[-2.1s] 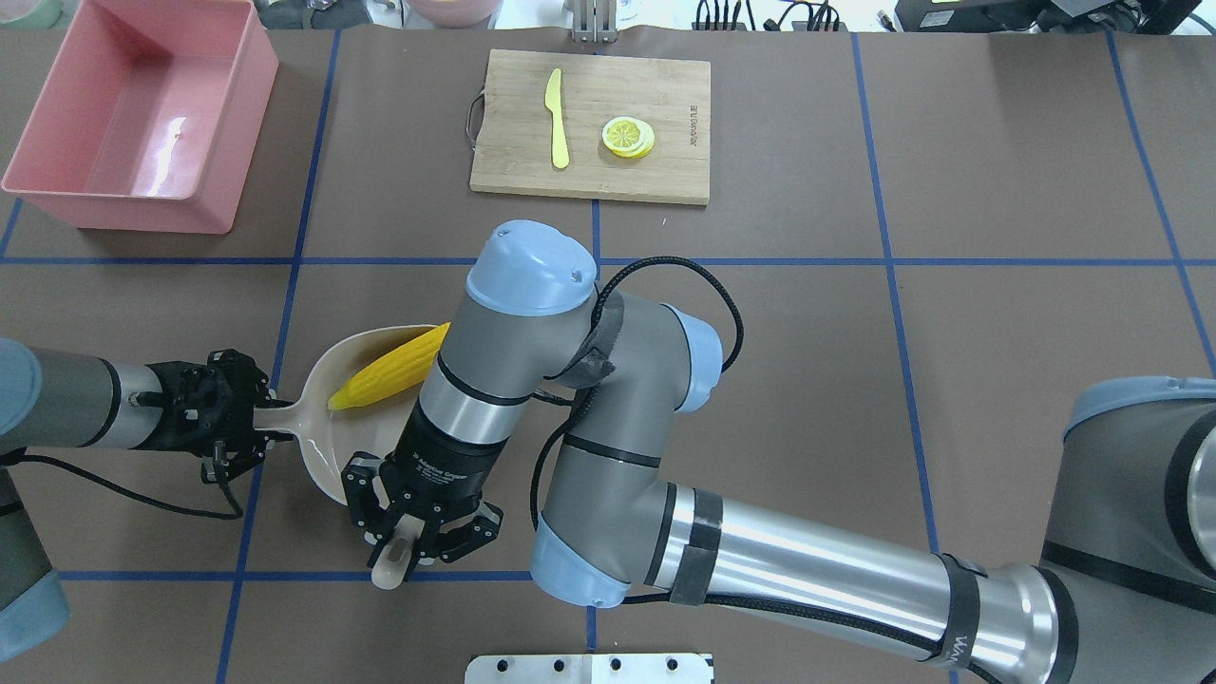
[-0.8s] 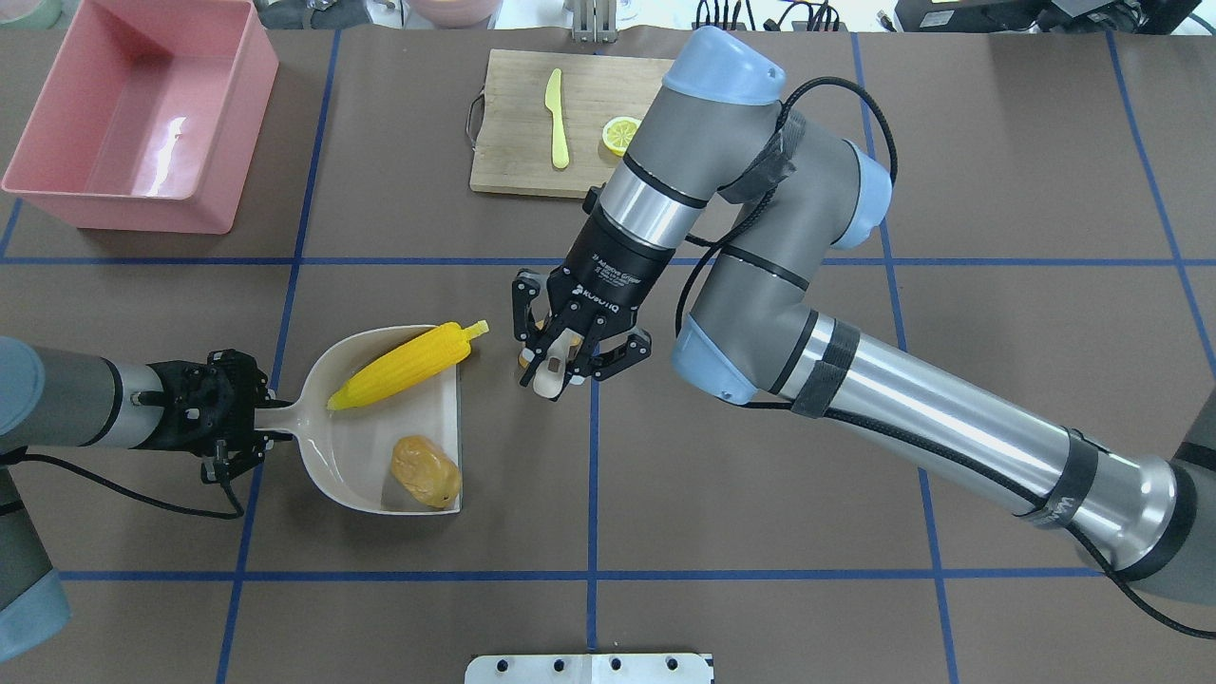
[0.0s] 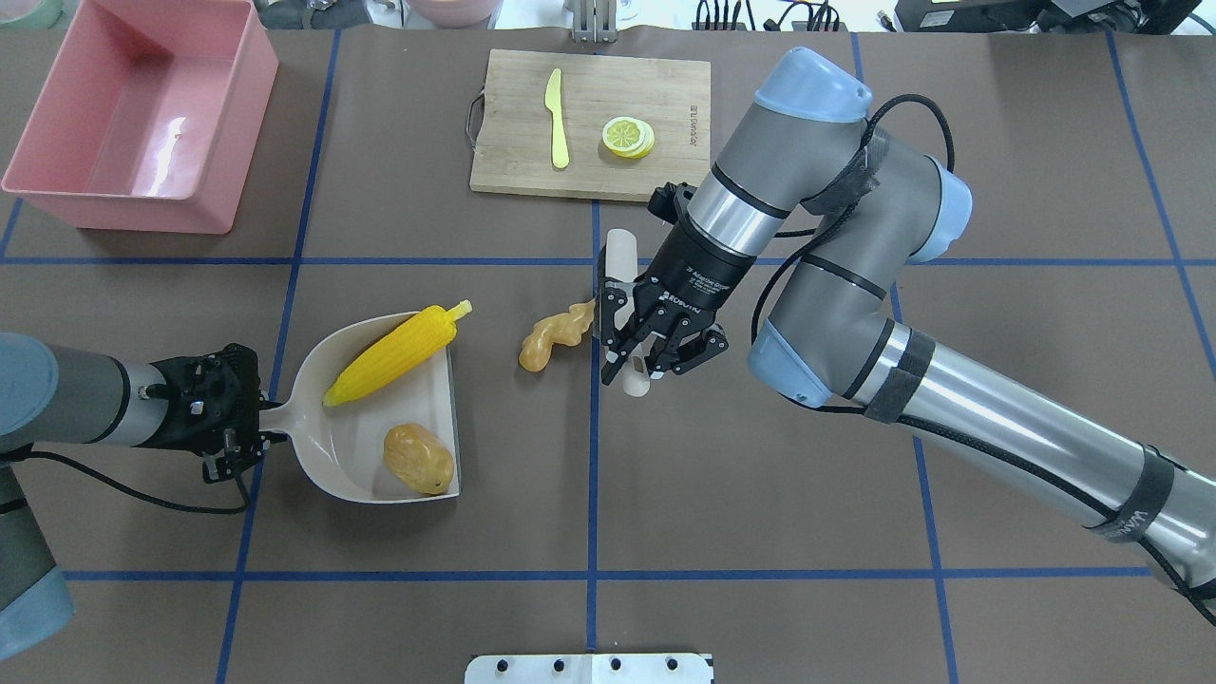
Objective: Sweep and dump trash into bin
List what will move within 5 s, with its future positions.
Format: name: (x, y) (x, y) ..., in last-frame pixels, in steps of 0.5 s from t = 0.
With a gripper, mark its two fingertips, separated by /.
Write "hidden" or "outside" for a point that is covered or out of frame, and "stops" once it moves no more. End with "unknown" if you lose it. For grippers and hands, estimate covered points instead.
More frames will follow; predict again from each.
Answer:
white dustpan: (355, 410) (354, 405) (354, 400) (360, 393) (366, 390) (371, 388) (374, 384) stops
white brush with black bristles: (625, 306) (624, 279) (623, 252) (661, 317) (667, 334) (656, 322) (617, 339) (571, 363) (555, 369) (594, 347) (598, 363)
yellow corn cob: (395, 353) (390, 349) (385, 345) (392, 338) (398, 335) (402, 333) (403, 329) stops
brown potato: (418, 458) (422, 447) (425, 437) (437, 430) (444, 426) (448, 424) (449, 419) stops
tan ginger root: (560, 332) (560, 332) (560, 332) (560, 332) (560, 332) (560, 332) (543, 342) (522, 353) (509, 360) stops
robot's left gripper: (280, 411)/(280, 437) (276, 411)/(278, 437) (272, 410)/(276, 436) (282, 405)/(286, 430) (291, 400)/(296, 425) (294, 398)/(298, 424) (295, 395)/(300, 420) stops
robot's right gripper: (603, 383)/(625, 391) (611, 370)/(632, 373) (630, 349)/(650, 347) (710, 425)/(730, 414) (708, 421)/(727, 410) (697, 403)/(716, 392) (653, 444)/(673, 434) (612, 463)/(633, 452) (575, 478)/(597, 468) (637, 445)/(659, 436) (618, 459)/(640, 453)

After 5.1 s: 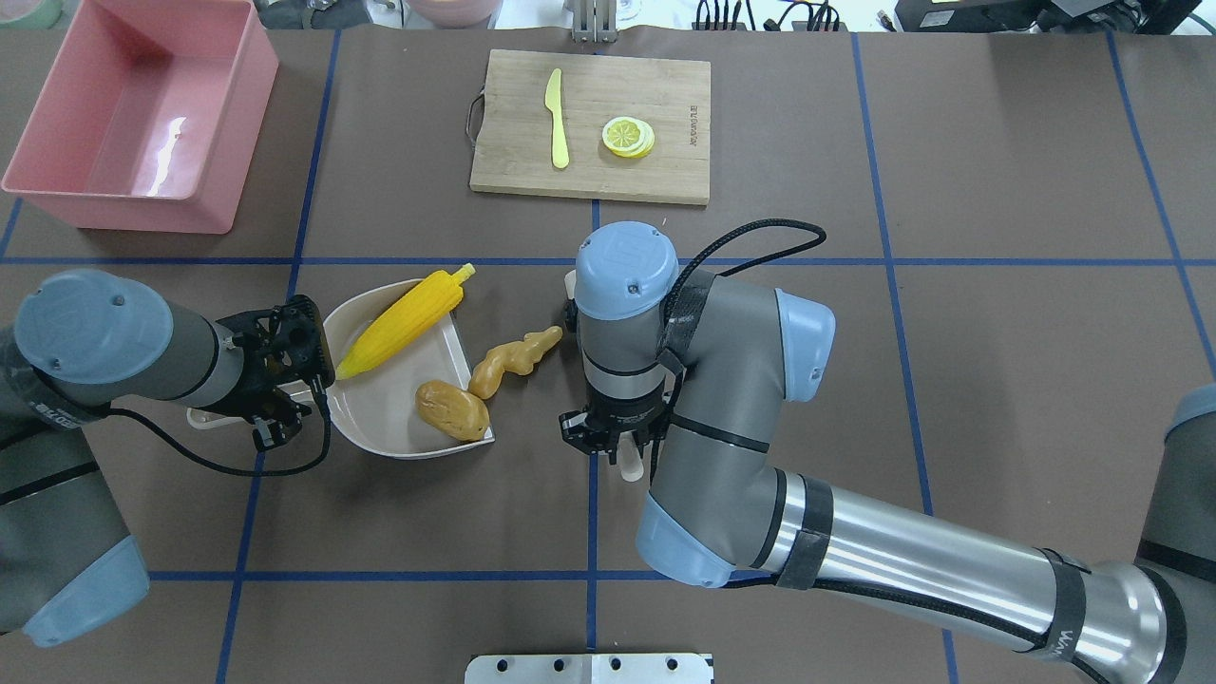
white dustpan: (376, 376) (376, 376) (376, 376) (375, 376) (374, 376) (373, 376) (372, 376) (372, 376) (375, 376) (380, 369) (390, 354)
white brush with black bristles: (599, 365) (548, 403) (507, 426) (478, 429) (485, 404) (524, 368) (530, 394) (467, 425) (445, 414) (503, 342) (603, 307)
yellow corn cob: (403, 323) (403, 323) (403, 323) (402, 323) (400, 323) (399, 323) (399, 323) (399, 323) (403, 321) (414, 313) (427, 296)
brown potato: (452, 410) (447, 412) (444, 412) (437, 410) (431, 408) (431, 408) (431, 408) (426, 410) (428, 410) (432, 407) (442, 397)
tan ginger root: (513, 359) (480, 364) (454, 361) (448, 357) (448, 360) (455, 358) (452, 357) (419, 352) (403, 355) (410, 352) (422, 342)
robot's left gripper: (297, 386)/(303, 411) (297, 387)/(302, 412) (297, 386)/(302, 411) (296, 386)/(302, 411) (295, 387)/(300, 412) (294, 387)/(299, 412) (295, 387)/(300, 412) (296, 387)/(302, 412) (300, 385)/(305, 410) (305, 380)/(311, 405) (316, 370)/(321, 396)
robot's right gripper: (609, 462)/(631, 457) (547, 498)/(570, 496) (504, 524)/(529, 522) (476, 536)/(501, 534) (469, 493)/(494, 492) (529, 456)/(552, 453) (542, 488)/(565, 484) (485, 533)/(509, 528) (462, 513)/(487, 509) (508, 454)/(532, 449) (622, 410)/(646, 404)

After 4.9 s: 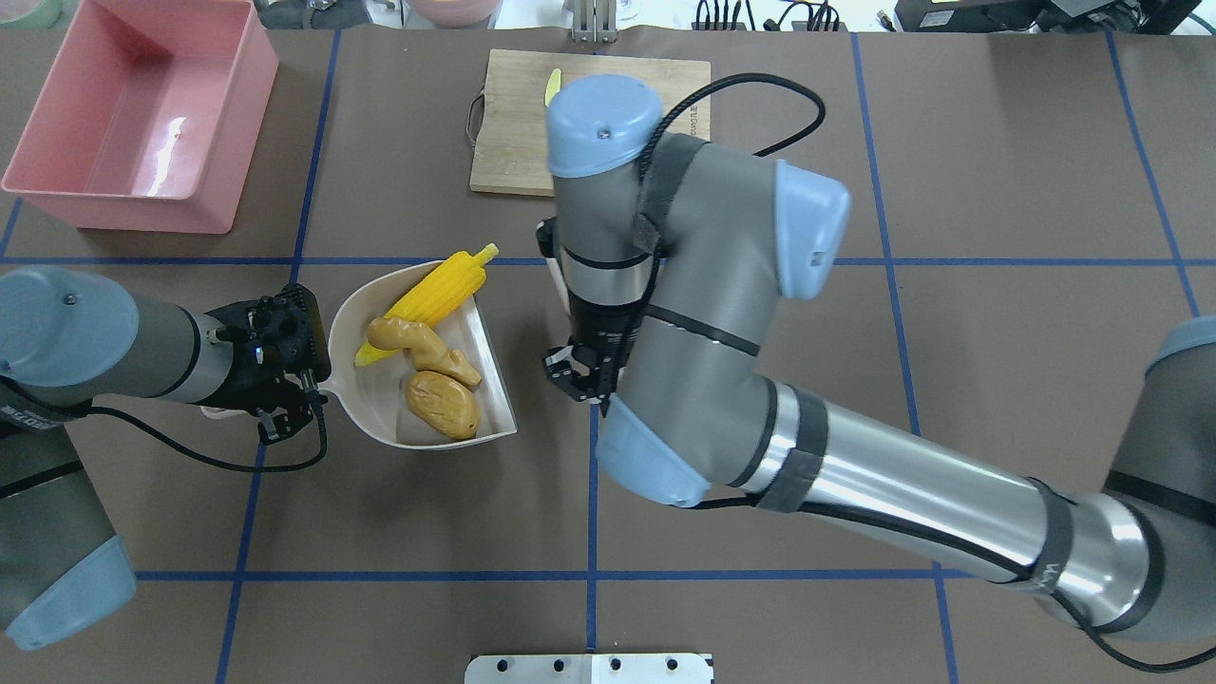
white dustpan: (389, 361) (389, 301) (363, 201) (288, 119) (232, 110) (197, 120) (152, 118) (111, 112) (98, 109) (103, 104) (104, 97)
white brush with black bristles: (581, 312) (743, 276) (916, 249) (1059, 275) (1126, 321) (1150, 353) (1170, 370) (1165, 385) (1159, 397) (1154, 400) (1147, 401)
yellow corn cob: (426, 304) (428, 238) (390, 153) (275, 70) (198, 63) (161, 74) (116, 83) (67, 102) (56, 120) (71, 125) (82, 131)
brown potato: (441, 403) (441, 353) (408, 263) (335, 150) (270, 115) (228, 113) (179, 100) (118, 77) (90, 66) (131, 89) (154, 118)
tan ginger root: (422, 348) (418, 302) (389, 225) (310, 121) (250, 96) (216, 97) (169, 90) (107, 80) hidden hidden hidden
robot's left gripper: (315, 373)/(320, 399) (318, 321)/(324, 348) (282, 241)/(295, 267) (214, 171)/(236, 192) (176, 188)/(201, 199) (159, 195)/(183, 201) (109, 199)/(132, 200) (55, 196)/(75, 187) (69, 189)/(88, 173) (75, 178)/(92, 159) (78, 163)/(95, 140)
robot's right gripper: (601, 415)/(626, 409) (754, 375)/(778, 370) (915, 346)/(939, 345) (1075, 373)/(1098, 375) (1146, 421)/(1167, 422) (1169, 458)/(1191, 459) (1188, 478)/(1210, 480) (1189, 494)/(1211, 496) (1184, 503)/(1205, 505) (1182, 507)/(1204, 508) (1173, 506)/(1214, 508)

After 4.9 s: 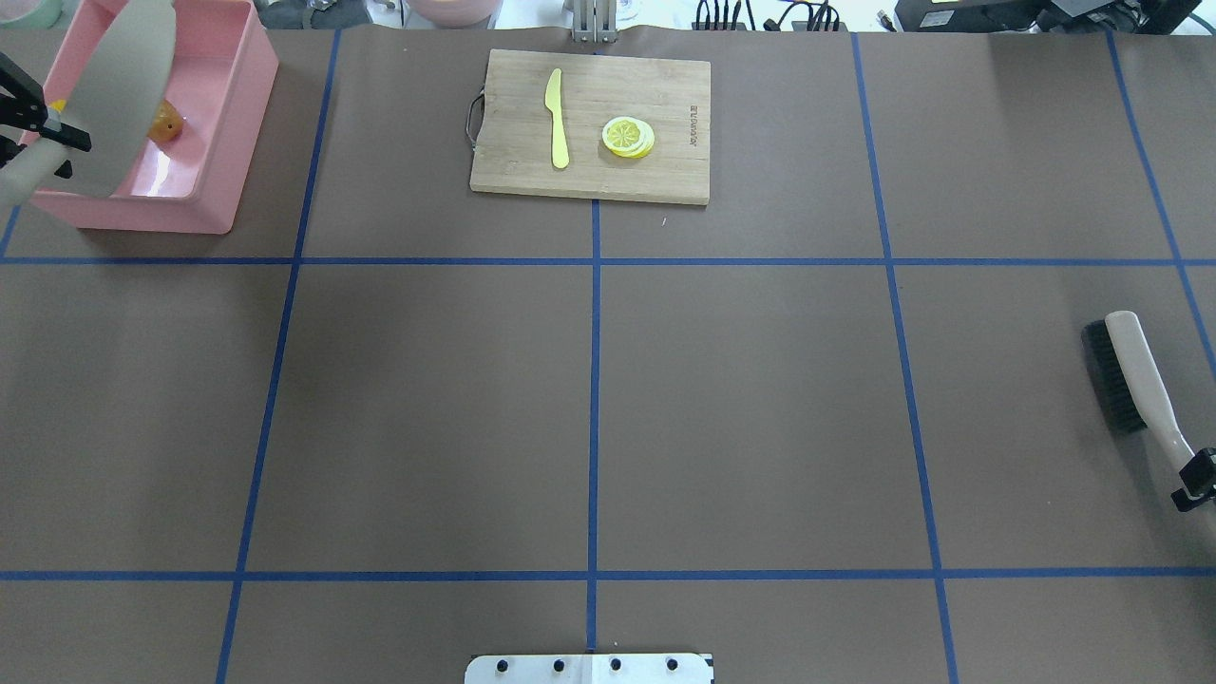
white dustpan: (104, 99) (98, 85) (93, 72) (95, 54) (105, 34) (125, 24) (184, 56) (275, 120) (368, 190) (442, 314) (428, 327)
yellow corn cob: (82, 131) hidden (135, 177) stops
robot's left gripper: (78, 166)/(95, 144) (84, 135)/(100, 107) (85, 108)/(99, 78) (85, 105)/(99, 75) (82, 107)/(97, 87) (88, 100)/(102, 98) (111, 102)/(121, 118) (165, 109)/(169, 135) (302, 208)/(302, 235) (372, 315)/(369, 340) (359, 307)/(354, 334)
robot's right gripper: (1175, 507)/(1212, 508) (1168, 504)/outside (1182, 472)/outside outside outside outside outside outside outside stops

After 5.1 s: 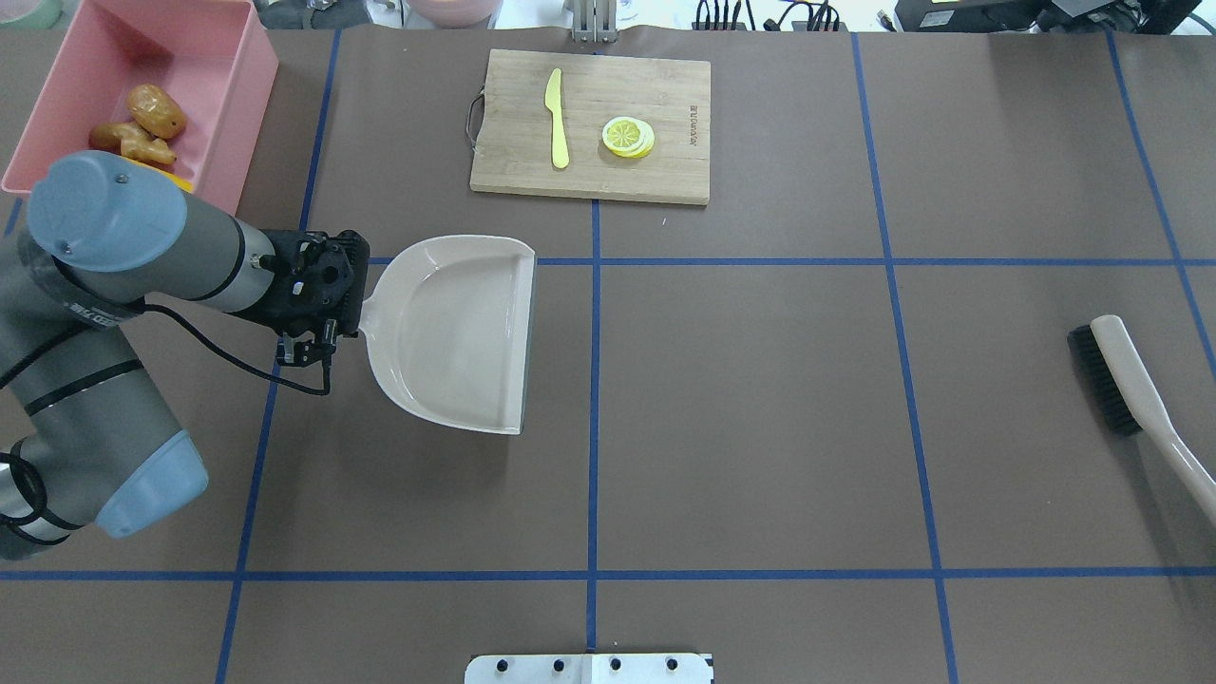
white dustpan: (426, 329) (433, 358) (443, 371) (452, 378) (459, 370) (463, 367) (465, 371) stops
robot's left gripper: (357, 309)/(352, 335) (361, 338)/(356, 364) (369, 359)/(365, 384) (384, 360)/(380, 386) (392, 351)/(387, 377) (395, 344)/(391, 369) (398, 350)/(393, 375) (399, 354)/(394, 379) (401, 346)/(394, 385) (392, 314)/(381, 380) (349, 256)/(343, 332)

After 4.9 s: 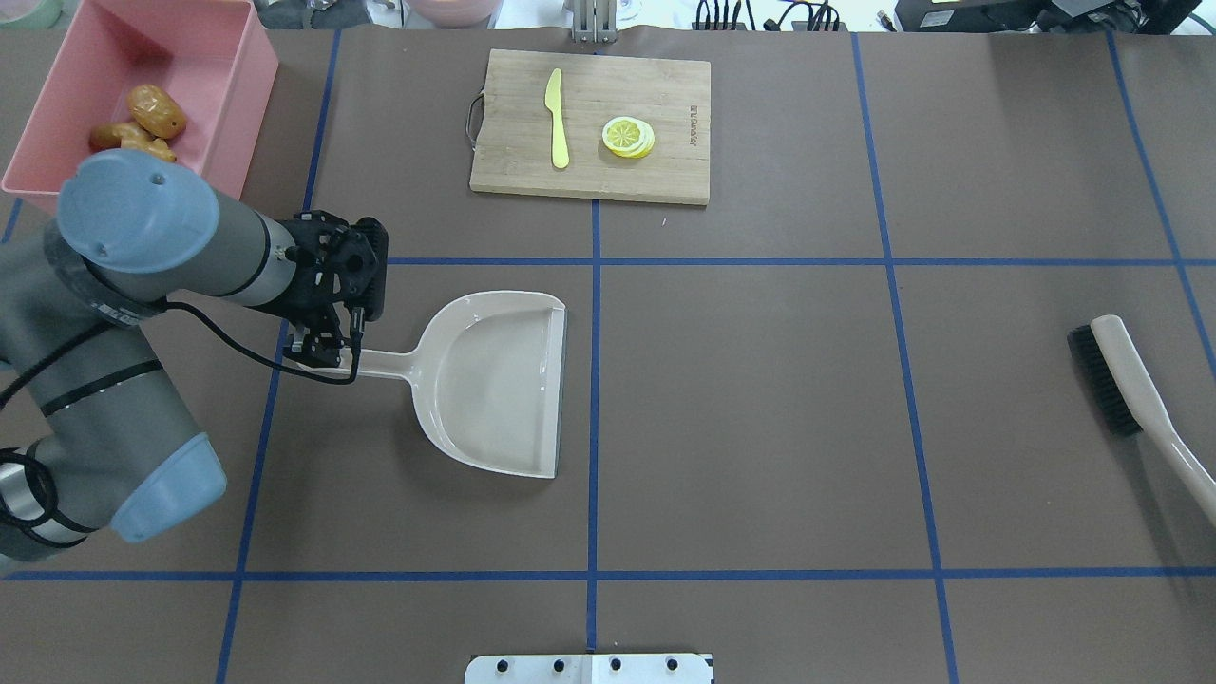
robot's left gripper: (357, 266)/(350, 342) (245, 161)/(255, 240) (99, 89)/(143, 161) outside outside outside outside stops

